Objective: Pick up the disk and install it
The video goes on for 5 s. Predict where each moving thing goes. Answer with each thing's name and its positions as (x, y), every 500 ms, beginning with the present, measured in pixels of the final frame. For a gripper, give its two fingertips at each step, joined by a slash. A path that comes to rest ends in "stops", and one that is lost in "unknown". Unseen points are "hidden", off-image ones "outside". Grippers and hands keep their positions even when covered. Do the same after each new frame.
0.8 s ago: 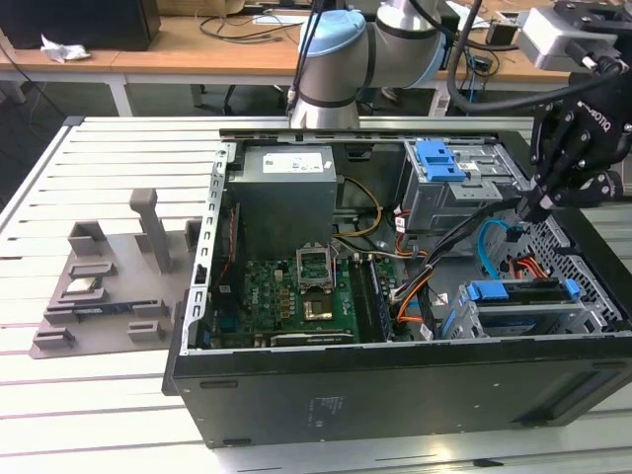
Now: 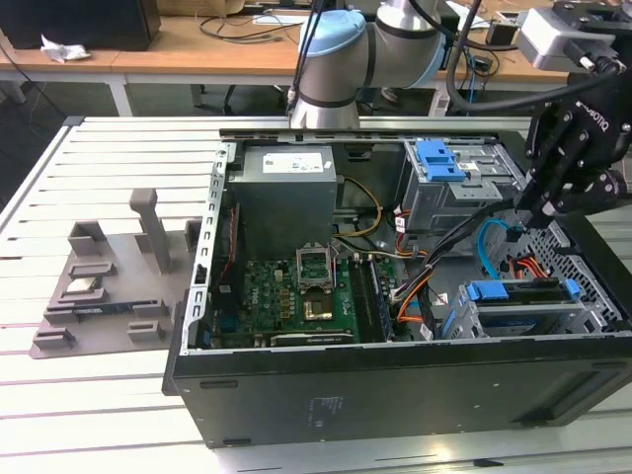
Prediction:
blue SATA cable: (493, 243) (493, 243) (493, 243) (492, 243) (492, 243) (492, 243) (492, 244) (493, 248) (493, 253) (497, 257) (502, 259)
gripper: (526, 215)/(532, 227) (524, 217)/(532, 232) (514, 222)/(523, 237) (509, 229)/(519, 244) (509, 230)/(519, 245) (512, 235)/(515, 240) (512, 236)/(515, 240) (514, 245)/(517, 249) (517, 259)/(520, 264) (525, 269)/(528, 274) (529, 274)/(532, 279)

